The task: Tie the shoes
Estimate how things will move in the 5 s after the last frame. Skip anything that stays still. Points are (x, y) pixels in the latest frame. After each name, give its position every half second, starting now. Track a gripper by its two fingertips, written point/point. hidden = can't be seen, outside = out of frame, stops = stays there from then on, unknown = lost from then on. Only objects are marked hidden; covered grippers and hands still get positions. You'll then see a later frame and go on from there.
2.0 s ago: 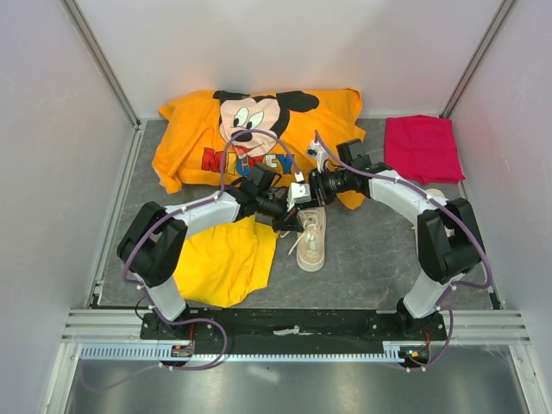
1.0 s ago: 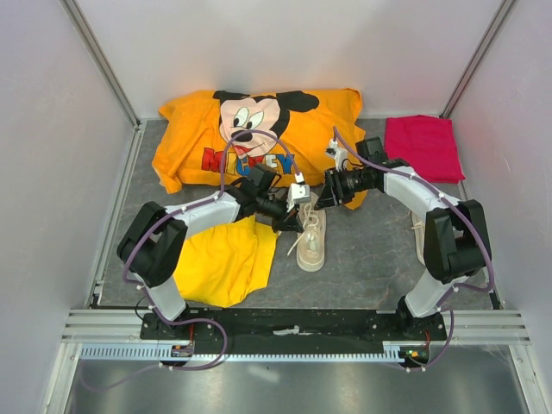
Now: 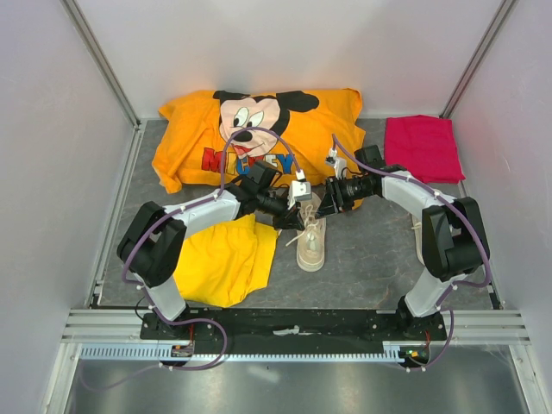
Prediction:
robot's left gripper: (305, 227)/(305, 228) (306, 226)/(306, 226) (306, 226)/(306, 226) (308, 222)/(308, 222) (308, 225)/(308, 225) (309, 227)/(309, 227) (311, 227)/(311, 227) (312, 226)/(312, 226) (316, 227)/(316, 227) (316, 224)/(316, 224) (317, 221)/(317, 221)

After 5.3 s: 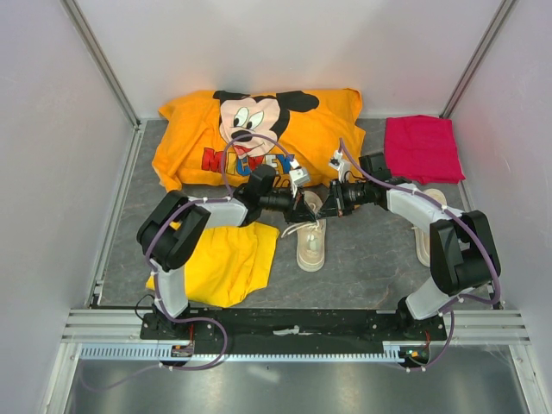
robot's left gripper: (318, 219)/(318, 219) (318, 220)/(318, 220) (319, 225)/(319, 225) (321, 227)/(321, 227) (321, 227)/(321, 227) (321, 227)/(321, 227) (321, 228)/(321, 228) (321, 229)/(321, 229) (319, 225)/(319, 228) (313, 218)/(314, 222) (307, 205)/(309, 212)
robot's right gripper: (316, 217)/(316, 217) (315, 215)/(315, 215) (315, 217)/(315, 217) (326, 212)/(327, 212) (325, 217)/(326, 217) (321, 219)/(322, 219) (319, 218)/(319, 218) stops

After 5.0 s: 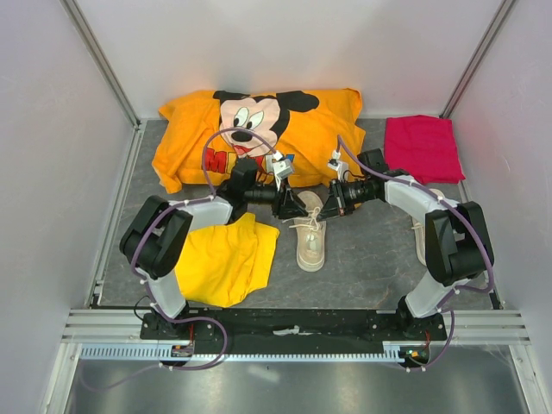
robot's left gripper: (306, 206)/(308, 214) (311, 198)/(313, 206) (310, 207)/(311, 209) (301, 206)/(301, 206) (299, 206)/(299, 206) (299, 206)/(299, 206) (299, 207)/(299, 207) (299, 206)/(299, 206) (296, 208)/(296, 208) (292, 211)/(292, 211) (290, 212)/(290, 212)
robot's right gripper: (317, 219)/(317, 219) (313, 219)/(313, 219) (313, 219)/(313, 219) (315, 217)/(315, 217) (324, 218)/(324, 218) (318, 217)/(323, 215) (314, 216)/(316, 215) (315, 214)/(315, 214) (324, 218)/(324, 218) (330, 225)/(330, 225) (331, 229)/(331, 229)

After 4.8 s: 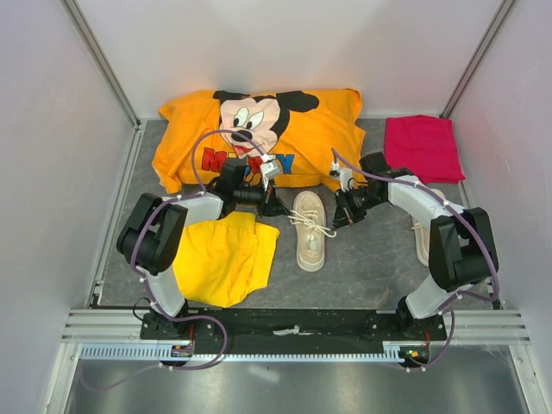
robot's left gripper: (290, 212)/(290, 212) (288, 202)/(289, 208) (298, 211)/(297, 222) (302, 221)/(300, 228) (302, 221)/(300, 227) (302, 222)/(301, 226) (300, 223)/(300, 223) (275, 220)/(275, 220) (289, 202)/(289, 213) (306, 204)/(309, 212) (311, 209)/(314, 214)
robot's right gripper: (332, 229)/(332, 229) (330, 229)/(330, 229) (329, 229)/(329, 229) (327, 230)/(331, 228) (321, 221)/(324, 219) (319, 226)/(319, 225) (319, 226)/(319, 226) (319, 223)/(319, 223) stops

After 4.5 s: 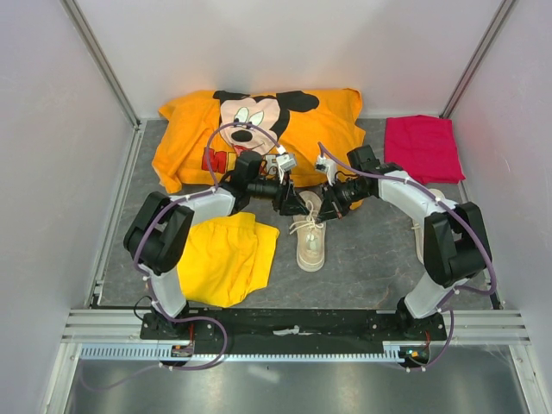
robot's left gripper: (306, 204)/(309, 212) (311, 210)/(314, 214) (307, 208)/(307, 208) (305, 209)/(305, 209) (303, 210)/(303, 210) (294, 197)/(297, 205) (291, 205)/(290, 216) (297, 218)/(294, 229) (296, 228)/(296, 228) (283, 227)/(283, 227) (284, 216)/(281, 233)
robot's right gripper: (317, 221)/(317, 221) (317, 221)/(317, 221) (324, 225)/(324, 225) (330, 233)/(330, 233) (332, 235)/(332, 235) (325, 231)/(329, 220) (321, 229)/(324, 223) (316, 227)/(318, 224) (317, 225)/(317, 225) (317, 225)/(317, 225) (319, 227)/(324, 218)

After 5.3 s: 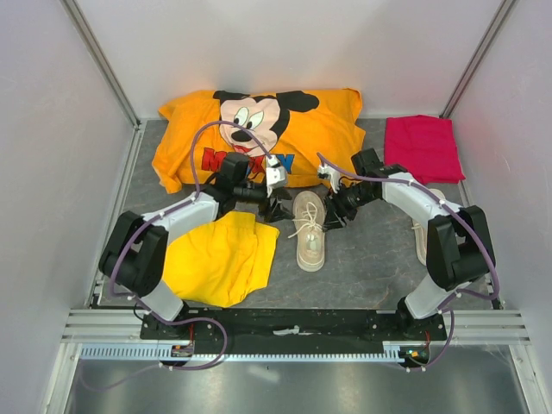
robot's left gripper: (292, 199)/(294, 216) (305, 208)/(311, 217) (312, 208)/(312, 208) (307, 203)/(307, 203) (305, 202)/(306, 203) (299, 207)/(302, 212) (296, 209)/(299, 218) (296, 219)/(296, 220) (288, 218)/(288, 218) (286, 219)/(286, 219) (278, 221)/(278, 221)

